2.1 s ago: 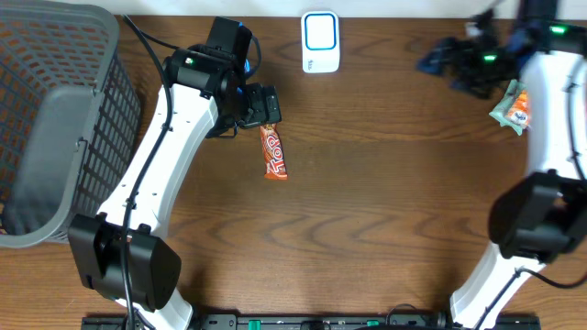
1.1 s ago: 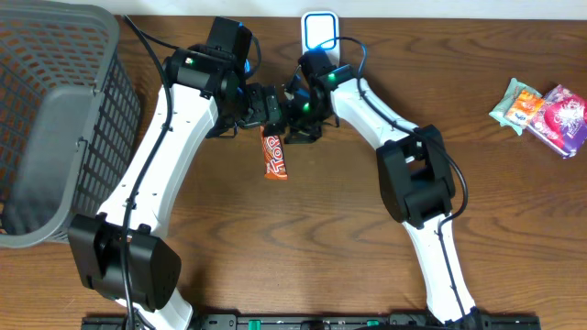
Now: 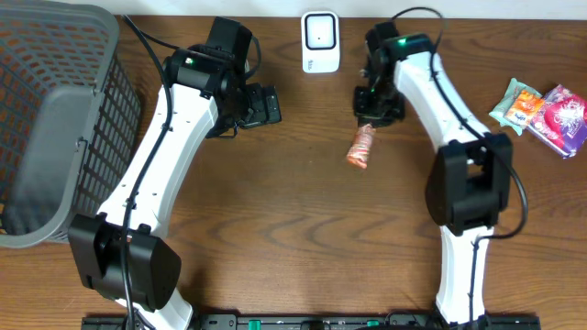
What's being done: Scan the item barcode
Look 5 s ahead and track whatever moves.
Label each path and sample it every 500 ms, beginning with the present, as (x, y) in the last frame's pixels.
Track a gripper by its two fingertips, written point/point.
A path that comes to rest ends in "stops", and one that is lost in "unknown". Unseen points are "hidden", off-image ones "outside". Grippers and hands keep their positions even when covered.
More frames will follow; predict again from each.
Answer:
red candy bar: (365, 138) (375, 138) (375, 138) (375, 138) (367, 127) (347, 80) (323, 35) (362, 51) (465, 73) (498, 130) (530, 186)
small orange packet: (524, 108) (524, 108) (524, 108) (524, 108) (524, 108) (524, 108) (524, 108) (524, 108) (524, 108) (515, 122) (506, 136)
right gripper: (365, 126)/(374, 127) (372, 124)/(386, 126) (365, 125)/(396, 128) (369, 134)/(385, 136) (355, 125)/(381, 128) (342, 82)/(354, 83) (317, 39)/(329, 40) (355, 51)/(368, 52) (456, 66)/(470, 68) (487, 86)/(503, 84) (517, 106)/(537, 101)

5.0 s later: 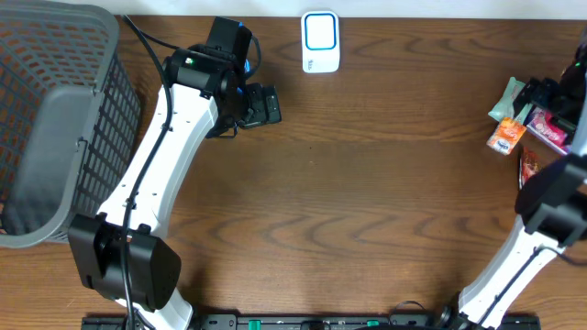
right gripper: (517, 106)/(537, 101) (479, 154)/(491, 140) (441, 203)/(446, 179) (423, 226)/(421, 195) (418, 232)/(410, 196) (409, 228)/(411, 192) (396, 209)/(431, 181) (392, 196)/(447, 175) (397, 194)/(452, 178) (402, 193)/(457, 181) (415, 190)/(469, 183)

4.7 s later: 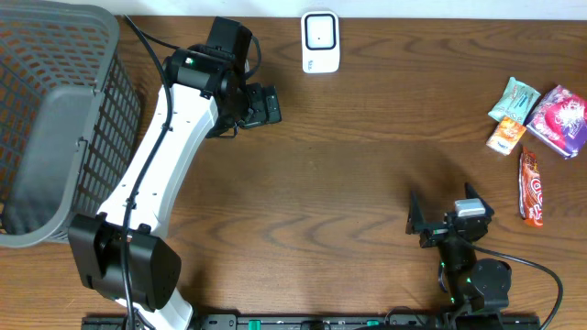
left gripper: (271, 93)/(275, 117) (271, 93)/(275, 117) (271, 93)/(275, 117) (271, 93)/(275, 117) (271, 89)/(276, 114) (267, 92)/(271, 117) (249, 126)/(257, 152) (207, 174)/(242, 185) (189, 195)/(237, 200) (180, 195)/(231, 195) (170, 187)/(220, 189)

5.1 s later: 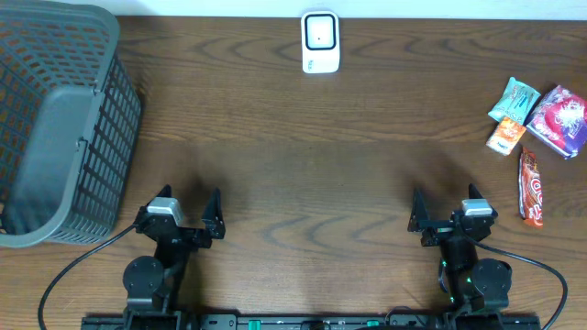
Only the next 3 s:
left gripper: (168, 185)/(217, 188) (153, 186)/(206, 187) (147, 186)/(201, 186) stops

